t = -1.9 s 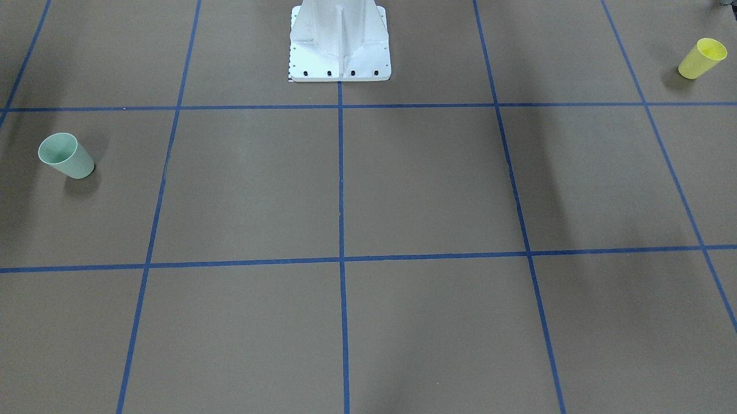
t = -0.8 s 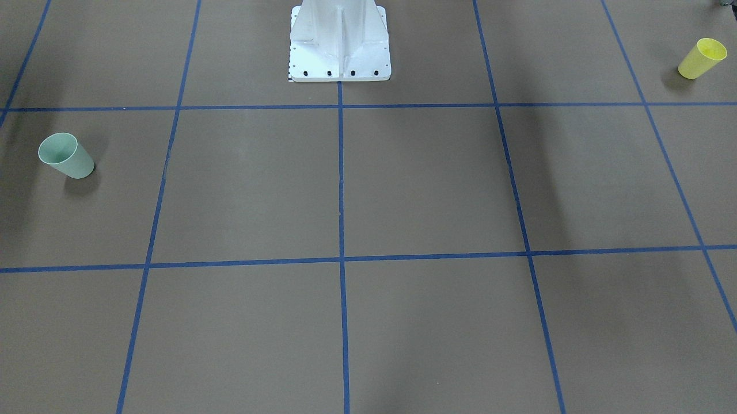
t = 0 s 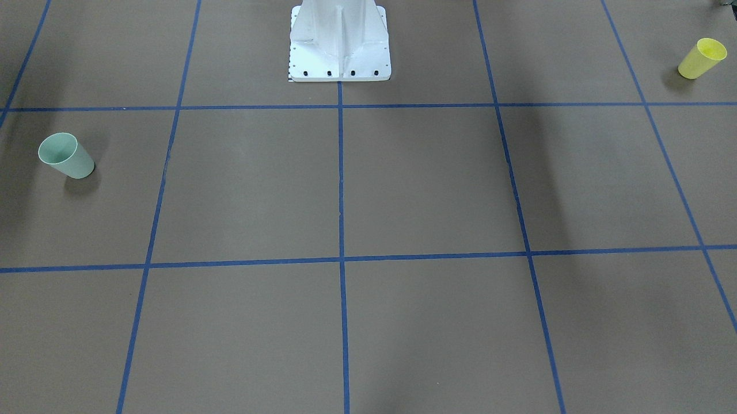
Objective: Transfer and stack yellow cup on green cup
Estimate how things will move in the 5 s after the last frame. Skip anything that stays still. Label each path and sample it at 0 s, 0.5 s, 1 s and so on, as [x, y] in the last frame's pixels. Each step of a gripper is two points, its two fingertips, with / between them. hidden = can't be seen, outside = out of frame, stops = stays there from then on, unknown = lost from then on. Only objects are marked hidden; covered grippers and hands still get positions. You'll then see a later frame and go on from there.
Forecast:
robot's left gripper: outside outside outside outside outside outside outside outside [730, 57]/outside [696, 54]/[731, 67] [683, 57]/[717, 70]

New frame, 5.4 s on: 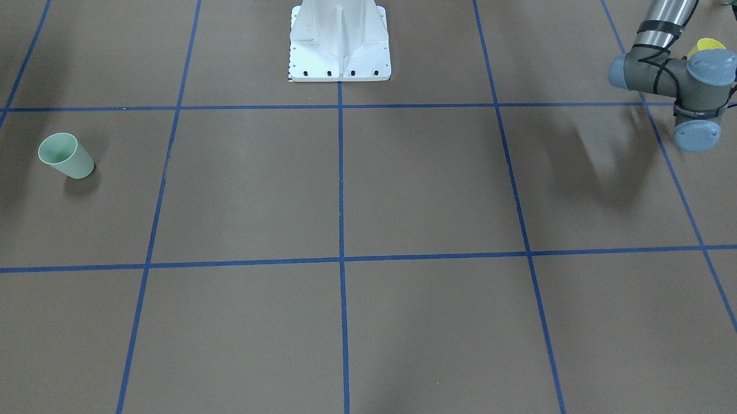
yellow cup: [701, 59] [701, 59] [701, 59] [701, 57] [702, 56] [704, 52] [707, 48] [713, 41] hidden hidden hidden
robot's left gripper: [684, 58]/[714, 75] [690, 54]/[717, 72] [691, 52]/[717, 69] [683, 49]/[709, 64] [684, 44]/[711, 57] [686, 42]/[712, 54] [692, 39]/[710, 50] [718, 23]/[734, 38] outside outside outside

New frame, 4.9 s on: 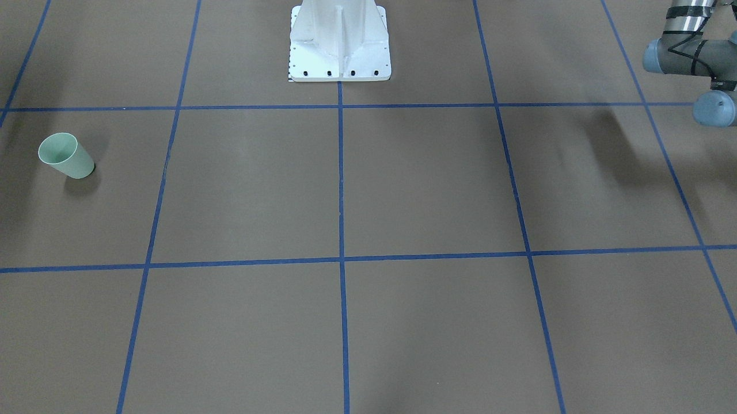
yellow cup: hidden hidden hidden hidden hidden hidden [704, 160] [628, 147] [554, 136] [498, 138] [445, 136]
robot's left gripper: outside outside outside outside outside outside/[719, 167] [701, 187]/[667, 167] [617, 176]/[597, 147] [539, 161]/[532, 130] [486, 166]/[482, 134] [424, 167]/[420, 135]

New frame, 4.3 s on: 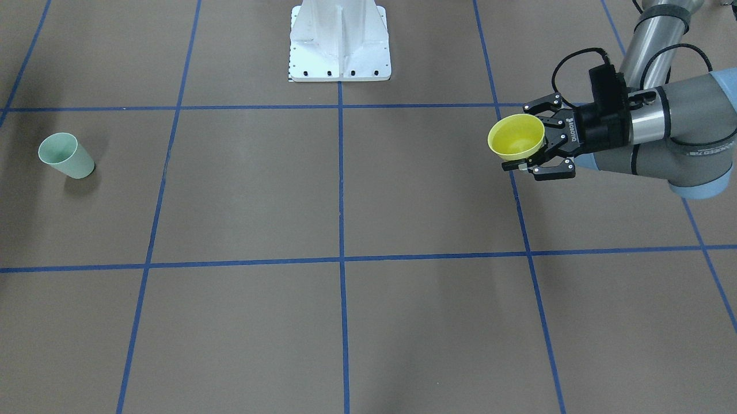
yellow cup: [516, 139] [463, 137] [410, 135] [383, 131] [363, 127] [354, 125] [351, 125] stops
robot's left gripper: [503, 164]/[499, 132] [442, 168]/[438, 136] [396, 159]/[393, 128] [361, 152]/[360, 125] [348, 148]/[347, 122] [341, 146]/[339, 120] stops
robot's right gripper: outside outside [72, 176]/[27, 191] [209, 136]/[165, 153] [310, 119]/[265, 134] [350, 120]/[304, 130] [346, 130]/[301, 137] [347, 126]/[301, 133] [343, 123]/[298, 132] [343, 123]/[298, 132] [346, 122]/[306, 131]

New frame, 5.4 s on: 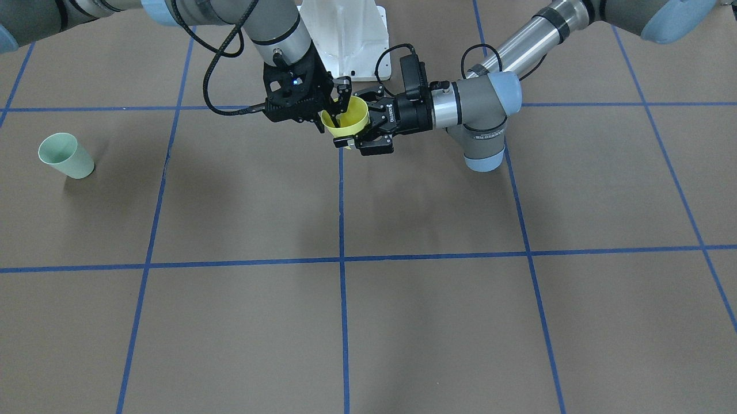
yellow cup: [347, 120] [336, 129] [319, 140] [247, 168] [176, 197] [110, 222] [77, 221] [54, 211] [41, 191] [30, 169] [25, 145]
robot's left gripper: [336, 141]/[334, 115] [340, 144]/[337, 111] [341, 149]/[337, 113] [346, 159]/[338, 123] [358, 183]/[344, 148] [420, 250]/[392, 214] [535, 300]/[493, 263] [690, 299]/[636, 271] outside outside outside
robot's right gripper: [339, 126]/[321, 131] [325, 133]/[323, 134] [306, 143]/[304, 143] [252, 173]/[250, 173] [153, 207]/[151, 206] [92, 223]/[90, 223] [59, 225]/[57, 225] [28, 214]/[25, 214] [13, 192]/[10, 193] [4, 175]/[2, 175] outside

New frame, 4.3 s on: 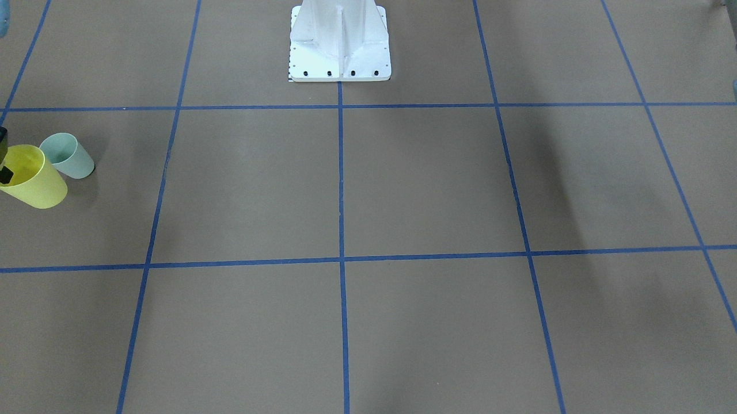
yellow cup: [32, 177] [27, 153] [21, 128] [16, 105] [16, 115] [27, 123] [39, 131] [55, 145] [60, 149] stops
robot's left gripper: outside outside outside/[735, 118] outside/[730, 112] stops
robot's right gripper: [7, 180]/[4, 181] outside outside outside outside [14, 129]/[12, 130] [20, 135]/[17, 135] [20, 137]/[16, 137] [33, 135]/[7, 139] [31, 139]/outside outside

